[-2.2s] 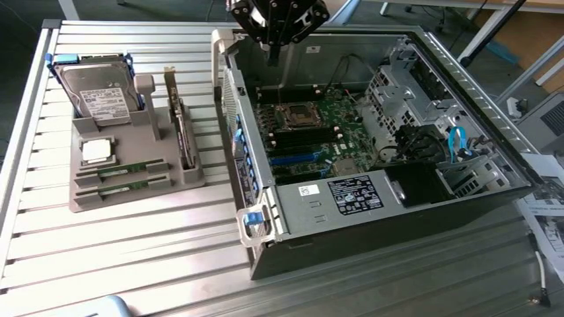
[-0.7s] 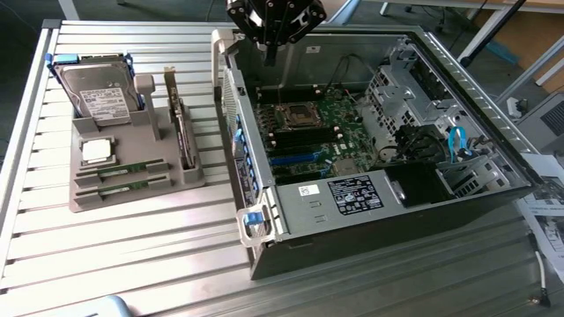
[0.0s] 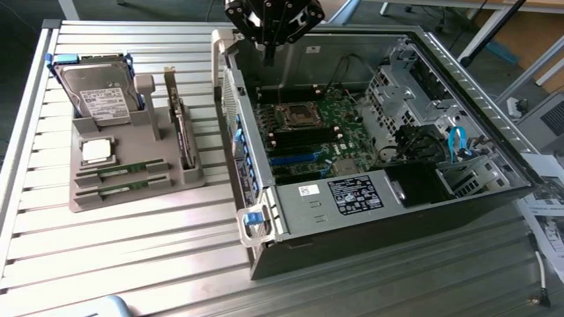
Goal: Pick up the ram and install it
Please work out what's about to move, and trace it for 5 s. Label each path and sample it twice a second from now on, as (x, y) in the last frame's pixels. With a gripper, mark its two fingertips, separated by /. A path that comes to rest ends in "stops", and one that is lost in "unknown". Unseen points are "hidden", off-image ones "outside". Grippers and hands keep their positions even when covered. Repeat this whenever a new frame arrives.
gripper: (248, 98)/(247, 98) (247, 98)/(246, 98) (246, 98)/(246, 98) (245, 98)/(245, 98) (243, 97)/(243, 97) (241, 97)/(241, 97) (239, 97)/(238, 97) (236, 97)/(236, 97) (234, 97)/(234, 97) stops

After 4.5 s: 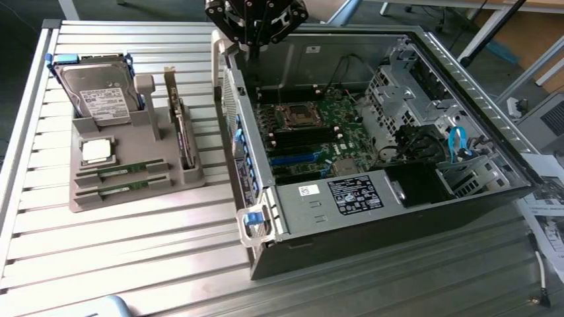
gripper: (233, 97)/(232, 97) (231, 97)/(231, 97) (229, 97)/(229, 97) (227, 97)/(227, 97) (225, 97)/(225, 97) (223, 97)/(223, 97) (221, 97)/(221, 97) (220, 97)/(219, 97) (218, 97)/(218, 97) stops

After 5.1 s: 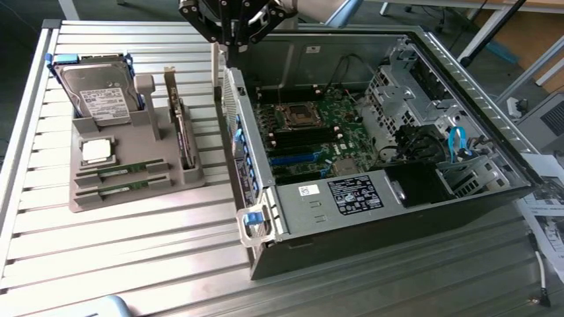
gripper: (213, 96)/(213, 96) (210, 96)/(210, 96) (206, 96)/(206, 96) (202, 96)/(202, 96) (198, 96)/(198, 96) (195, 96)/(195, 96) (192, 96)/(192, 96) (188, 95)/(188, 95) (184, 95)/(184, 95) (180, 95)/(180, 95) (176, 95)/(176, 95)

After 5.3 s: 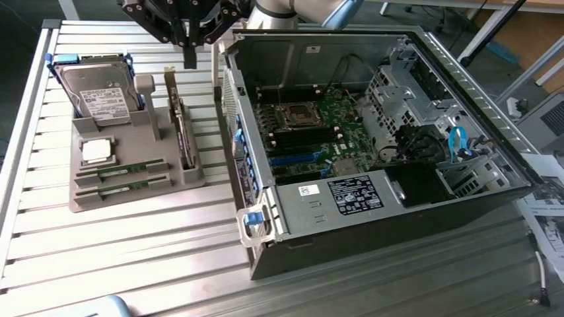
gripper: (174, 95)/(174, 95) (171, 95)/(171, 95) (166, 95)/(166, 95) (162, 94)/(162, 94) (156, 94)/(156, 94) (151, 94)/(151, 94) (146, 94)/(145, 94) (140, 94)/(140, 94) (136, 94)/(136, 94) (131, 93)/(131, 93) (125, 93)/(124, 93)

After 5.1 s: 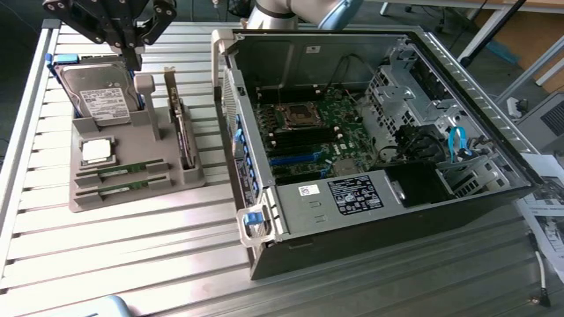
gripper: (124, 93)/(123, 93) (119, 93)/(119, 93) (113, 93)/(113, 93) (108, 93)/(108, 93) (103, 92)/(102, 92) (101, 92)/(101, 92) (101, 92)/(101, 92) (99, 92)/(99, 92) (97, 92)/(97, 92) (96, 93)/(96, 93) (94, 97)/(94, 97)

